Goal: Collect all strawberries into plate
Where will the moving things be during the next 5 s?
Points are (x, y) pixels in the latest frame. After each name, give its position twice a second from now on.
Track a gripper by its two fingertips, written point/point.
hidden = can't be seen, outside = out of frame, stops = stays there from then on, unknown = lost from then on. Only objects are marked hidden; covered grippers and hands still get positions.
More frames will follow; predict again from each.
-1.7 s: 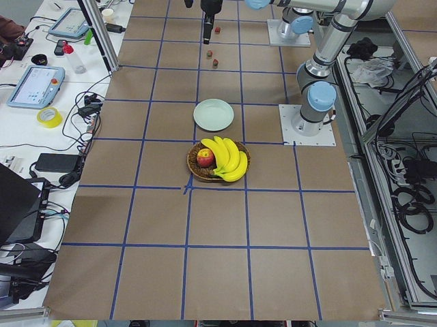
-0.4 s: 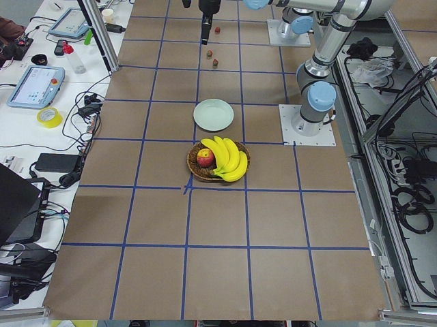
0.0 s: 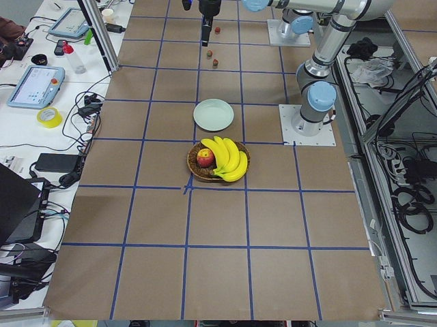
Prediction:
red strawberry: (215, 63) (215, 63) (215, 63) (215, 63) (215, 63) (214, 63) (213, 66) (212, 72) (211, 79) stops
robot's left gripper: (205, 47)/(207, 32) (205, 49)/(208, 34) (205, 50)/(209, 35) (204, 51)/(208, 36) (204, 51)/(208, 37) (206, 54)/(209, 39) (206, 54)/(209, 39) (206, 54)/(209, 40) (206, 58)/(208, 43) (205, 59)/(208, 45) (201, 65)/(205, 51)
robot's right gripper: outside outside (207, 10)/outside (211, 51)/(211, 42) (217, 67)/(217, 58) (216, 67)/(216, 62) (213, 69)/(214, 65) (213, 81)/(213, 77) (212, 78)/(212, 70) (206, 58)/(207, 48) (211, 58)/(211, 50)

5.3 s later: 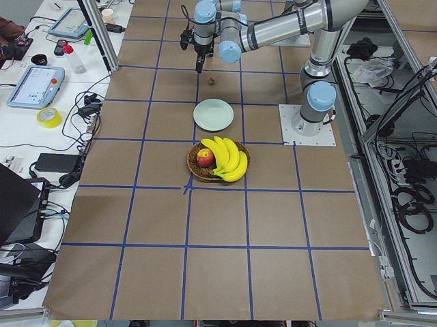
red strawberry: (211, 81) (211, 81) hidden hidden hidden (210, 81) (210, 81) (208, 79) (206, 89) (203, 102) (202, 110)
red strawberry: (210, 53) hidden hidden hidden hidden hidden hidden hidden hidden hidden (215, 81)
robot's left gripper: (200, 73)/(203, 58) (204, 82)/(208, 69) (209, 88)/(213, 76) (214, 89)/(217, 79) (210, 84)/(212, 76) (209, 84)/(212, 76) (211, 84)/(212, 77) (210, 83)/(211, 78) (202, 86)/(204, 81) (199, 104)/(201, 100) (204, 116)/(206, 111)
robot's right gripper: (212, 58)/(212, 54) (208, 57)/(208, 53) (209, 60)/(210, 58) (211, 63)/(212, 60) (211, 63)/(212, 60) (211, 64)/(212, 61) (211, 64)/(212, 61) (211, 64)/(212, 61) (213, 67)/(214, 64) (216, 80)/(217, 77) (216, 82)/(219, 75)

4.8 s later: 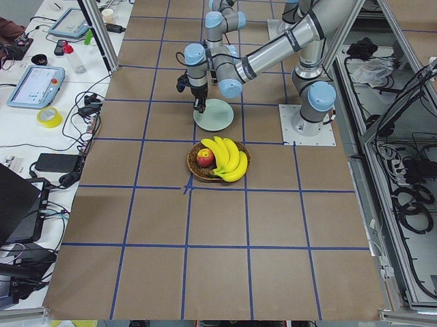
red strawberry: (201, 109) (203, 112) (205, 115) stops
red strawberry: (214, 80) (215, 81) (215, 81) (215, 82) (215, 82) (215, 82) (216, 82) (216, 82) (215, 82) (212, 85) (206, 95)
robot's left gripper: (202, 113)/(204, 108) (204, 118)/(207, 109) (201, 107)/(202, 97) (208, 84)/(206, 75) (222, 81)/(217, 73) (220, 84)/(216, 76) (218, 88)/(214, 81) (218, 89)/(215, 83) (217, 86)/(216, 83) (211, 87)/(210, 83) (206, 99)/(205, 95)
robot's right gripper: (216, 83)/(218, 80) (214, 70)/(217, 61) (208, 42)/(210, 33) (212, 30)/(212, 22) (218, 32)/(218, 25) (220, 36)/(219, 30) (217, 33)/(217, 31) (213, 44)/(213, 41) (217, 60)/(218, 57) (217, 64)/(218, 62) (218, 72)/(219, 70)

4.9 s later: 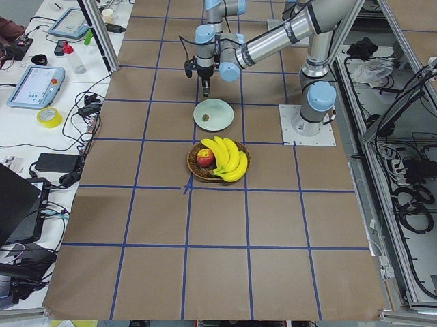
red strawberry: (206, 93) (208, 103) (211, 110) (217, 109) (224, 109) stops
red strawberry: hidden hidden hidden hidden (210, 84) (210, 84) (210, 84) (210, 84) (210, 84) (210, 85) (207, 94)
robot's left gripper: (206, 97)/(206, 93) (207, 109)/(207, 105) (209, 113)/(209, 108) (208, 108)/(209, 102) (206, 90)/(208, 84) (209, 86)/(214, 81) (210, 86)/(215, 81) (209, 87)/(215, 81) (208, 88)/(214, 83) (209, 87)/(213, 84) (203, 89)/(206, 85)
robot's right gripper: (218, 70)/(219, 68) (218, 79)/(219, 76) (214, 64)/(215, 55) (212, 29)/(212, 18) (210, 1)/outside outside outside stops

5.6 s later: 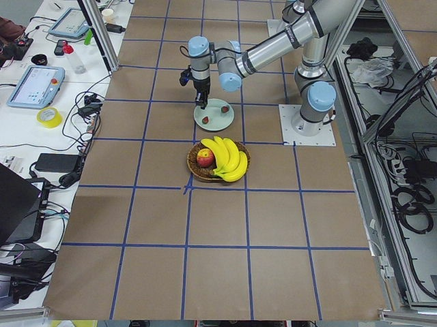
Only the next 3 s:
red strawberry: (203, 106) (211, 116) (217, 124) stops
robot's left gripper: (204, 110)/(206, 106) (209, 113)/(212, 106) (200, 101)/(204, 91) (194, 67)/(198, 57) (196, 55)/(200, 44) (197, 53)/(200, 41) (198, 52)/(201, 39)

